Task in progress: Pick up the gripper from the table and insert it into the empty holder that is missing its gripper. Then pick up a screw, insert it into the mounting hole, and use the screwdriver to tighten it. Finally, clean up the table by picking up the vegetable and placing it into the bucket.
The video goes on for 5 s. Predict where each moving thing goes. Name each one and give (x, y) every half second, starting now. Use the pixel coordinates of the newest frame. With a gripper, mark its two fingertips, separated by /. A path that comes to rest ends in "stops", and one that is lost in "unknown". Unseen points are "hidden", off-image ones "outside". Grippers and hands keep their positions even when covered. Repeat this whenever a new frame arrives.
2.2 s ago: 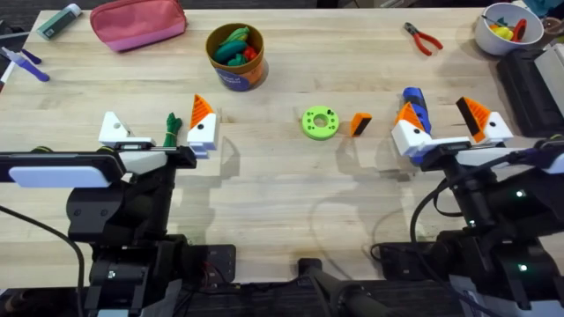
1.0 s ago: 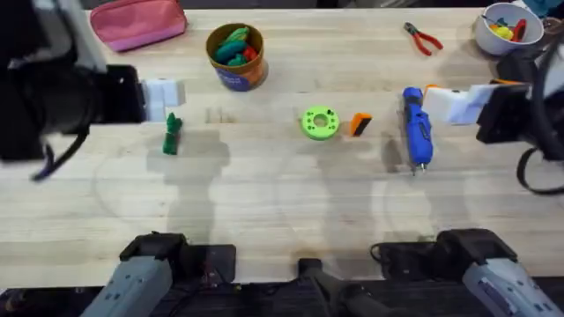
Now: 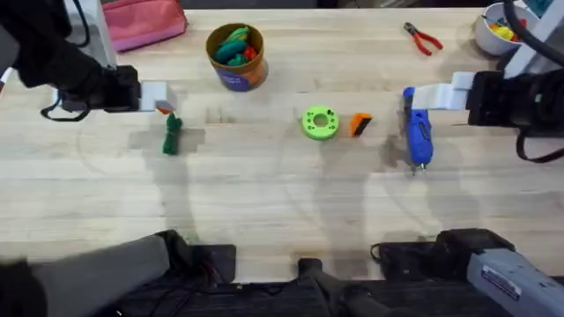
left gripper: (90, 104)/(168, 114) (111, 116)/(178, 128) (128, 122)/(179, 136) (142, 123)/(170, 137) (135, 103)/(165, 117) (114, 68)/(164, 86) (116, 51)/(180, 70) (134, 45)/(208, 65) (152, 39)/(236, 60) (135, 37)/(227, 53) (118, 36)/(219, 47)

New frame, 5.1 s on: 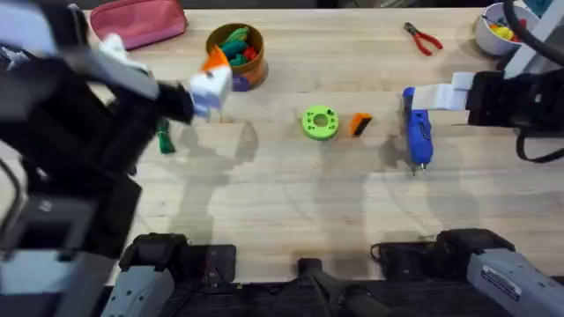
left gripper: (115, 35)/(217, 46) (163, 82)/(250, 103) (170, 95)/(256, 121) (188, 102)/(266, 137) (213, 114)/(279, 162) (225, 123)/(286, 180) (227, 123)/(287, 182) stops
right gripper: (416, 102)/(481, 100) (416, 102)/(481, 100) (416, 102)/(481, 100) (416, 102)/(481, 100) (416, 102)/(481, 100) (416, 102)/(481, 100) (416, 102)/(481, 100) (416, 102)/(481, 100) (416, 102)/(481, 100) (415, 100)/(479, 100) (372, 105)/(428, 105)

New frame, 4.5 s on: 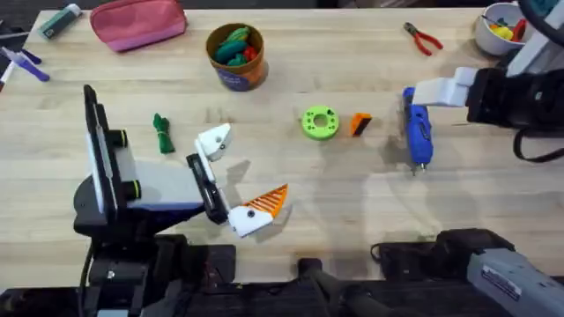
orange gripper finger with black pad: (360, 124) (360, 124) (360, 124) (360, 124) (361, 124) (361, 124) (357, 121) (335, 102) (313, 84) (296, 72) (289, 86)
right gripper: (415, 100)/(479, 100) (372, 105)/(428, 105) (350, 116)/(400, 115) (340, 121)/(386, 120) (344, 123)/(378, 123) (352, 125)/(372, 126) (353, 123)/(362, 124) (330, 106)/(337, 108) (307, 89)/(312, 92) (288, 77)/(292, 81) (286, 92)/(291, 96)

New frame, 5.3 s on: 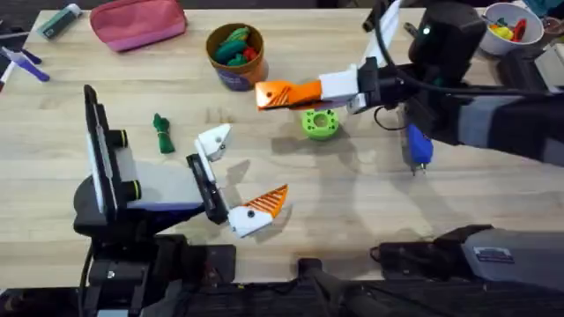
orange gripper finger with black pad: (278, 95) (278, 122) (263, 140) (254, 147) (252, 146) (250, 144) (247, 143) (245, 142) (240, 145) (236, 141) (234, 141)
right gripper: (284, 101)/(289, 107) (286, 124)/(292, 130) (274, 140)/(280, 147) (265, 145)/(271, 152) (263, 144)/(269, 151) (261, 143)/(266, 150) (259, 142)/(264, 149) (256, 142)/(261, 149) (250, 144)/(256, 151) (246, 140)/(251, 147) (243, 140)/(248, 147)

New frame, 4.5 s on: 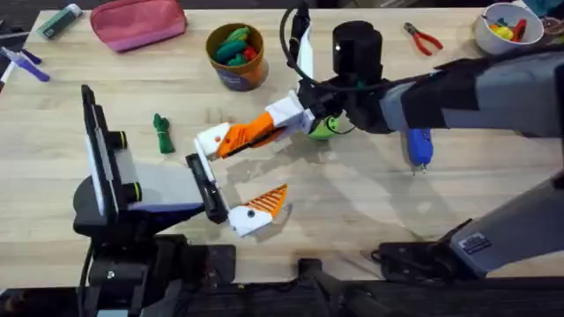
right gripper: (246, 140)/(251, 147) (243, 140)/(248, 147) (240, 139)/(245, 146) (238, 139)/(243, 147) (237, 140)/(242, 147) (236, 139)/(241, 146) (235, 139)/(241, 146) (230, 135)/(246, 142) (244, 124)/(269, 135) (285, 110)/(315, 117) (318, 104)/(363, 94)

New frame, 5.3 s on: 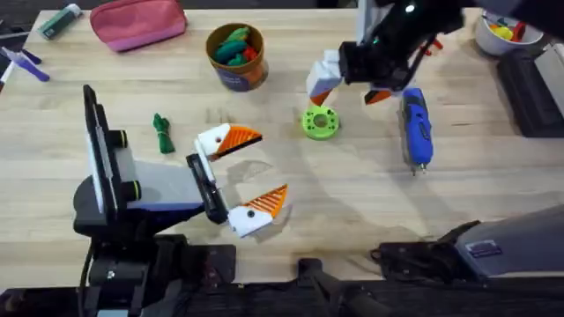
right gripper: (317, 107)/(366, 104) (313, 108)/(354, 111) (313, 112)/(345, 117) (316, 113)/(345, 118) (313, 114)/(341, 120) (315, 113)/(340, 118) (318, 113)/(338, 117) (320, 113)/(334, 116) stops

